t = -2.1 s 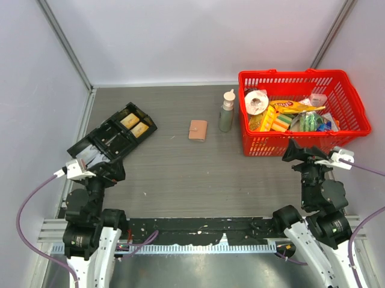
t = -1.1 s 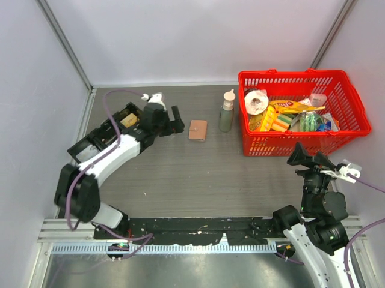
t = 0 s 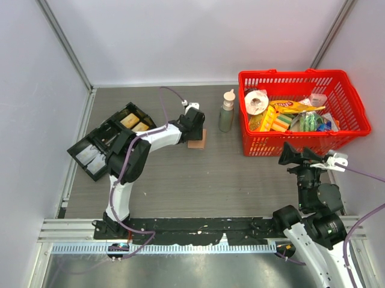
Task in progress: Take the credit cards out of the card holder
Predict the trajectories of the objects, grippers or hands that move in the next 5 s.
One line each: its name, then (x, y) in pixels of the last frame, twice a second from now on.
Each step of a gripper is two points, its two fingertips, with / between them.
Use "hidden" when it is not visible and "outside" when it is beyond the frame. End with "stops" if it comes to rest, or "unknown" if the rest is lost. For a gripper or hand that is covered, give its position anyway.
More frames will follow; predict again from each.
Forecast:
brown leather card holder: (197, 139) (197, 162) (197, 179) stops
robot's left gripper: (190, 136)/(200, 137) (189, 172)/(199, 172) (180, 173)/(193, 171) (175, 180)/(188, 176) (182, 182)/(192, 179) (186, 183)/(190, 181) (189, 183)/(190, 182) (189, 183)/(190, 182) (189, 183)/(190, 182) (186, 176)/(193, 174) (191, 176)/(197, 176)
robot's right gripper: (285, 141)/(303, 145) (259, 139)/(278, 138) (222, 155)/(237, 150) (202, 171)/(218, 166) (202, 178)/(213, 176) (198, 181)/(210, 179) (196, 181)/(205, 179) (194, 179)/(205, 177) (200, 178)/(202, 177) stops

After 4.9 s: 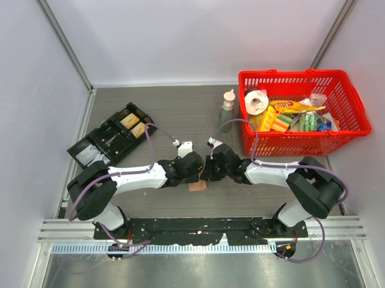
robot's left gripper: (191, 176)/(197, 176) (192, 177)/(198, 178) (193, 178)/(193, 178) (177, 185)/(177, 185) (175, 186)/(175, 186) (177, 185)/(177, 185) (177, 186)/(177, 186) (176, 187)/(176, 187) (170, 190)/(170, 189) (165, 190)/(166, 190) (164, 188)/(173, 183)
robot's right gripper: (202, 178)/(202, 178) (202, 178)/(202, 178) (202, 179)/(202, 179) (202, 180)/(203, 180) (201, 180)/(217, 175) (189, 184)/(206, 174) (186, 186)/(203, 175) (188, 186)/(204, 175) (201, 173)/(216, 166) (213, 180)/(220, 176) (212, 180)/(217, 177)

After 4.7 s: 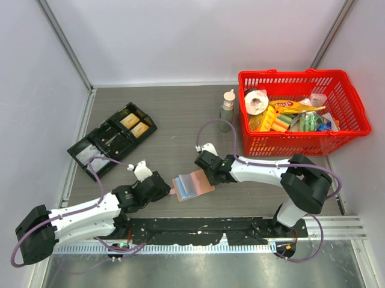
robot's left gripper: (162, 190)/(169, 187) (166, 188)/(173, 185) (179, 179)/(179, 179) (183, 176)/(183, 176) (184, 176)/(184, 176) (182, 178)/(182, 178) (176, 183)/(176, 183) stops
robot's right gripper: (213, 180)/(218, 177) (212, 180)/(216, 177) (207, 175)/(216, 171) (196, 172)/(209, 166) (189, 180)/(205, 174) (191, 182)/(206, 176) (204, 178)/(219, 172) (191, 176)/(203, 170) (183, 184)/(197, 178) (183, 187)/(196, 181) (185, 185)/(196, 180)

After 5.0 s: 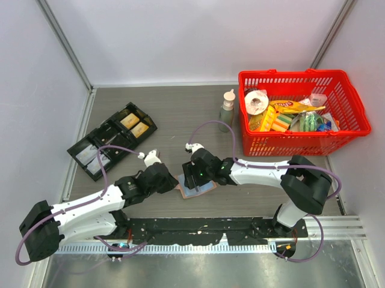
robot's left gripper: (177, 182)/(177, 182) (175, 181)/(175, 181) (170, 184)/(173, 183) (173, 173)/(182, 170) (190, 174)/(195, 172) (190, 178)/(195, 176) (193, 178)/(197, 176) (195, 179)/(197, 178) (196, 177)/(196, 177) (193, 177)/(193, 177) (190, 181)/(190, 181)
robot's right gripper: (186, 184)/(196, 180) (193, 178)/(201, 174) (204, 176)/(211, 173) (205, 172)/(209, 170) (205, 175)/(207, 174) stops

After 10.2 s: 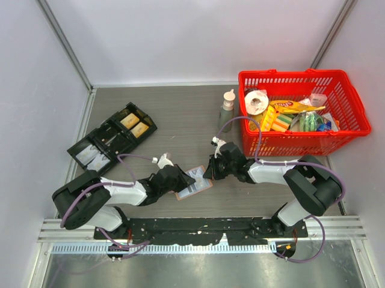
white credit card: (200, 179) (200, 179) (195, 181) (193, 181) (193, 181) (186, 181) (180, 181) (189, 184) (197, 188) (200, 172) (202, 157)
robot's left gripper: (193, 180)/(194, 180) (195, 180)/(195, 180) (192, 180)/(192, 180) (189, 182)/(191, 181) (191, 181)/(191, 181) (182, 179)/(182, 179) (178, 181)/(178, 181) (191, 182)/(191, 182) (195, 184)/(195, 184) (177, 160)/(191, 169) (182, 160)/(193, 164)
robot's right gripper: (204, 177)/(204, 177) (204, 177)/(204, 177) (204, 177)/(204, 177) (204, 177)/(204, 177) (204, 177)/(204, 177) (206, 177)/(206, 177) (200, 172)/(207, 168) (197, 178)/(200, 166) (199, 179)/(199, 179) (203, 162)/(203, 162) (208, 149)/(208, 149)

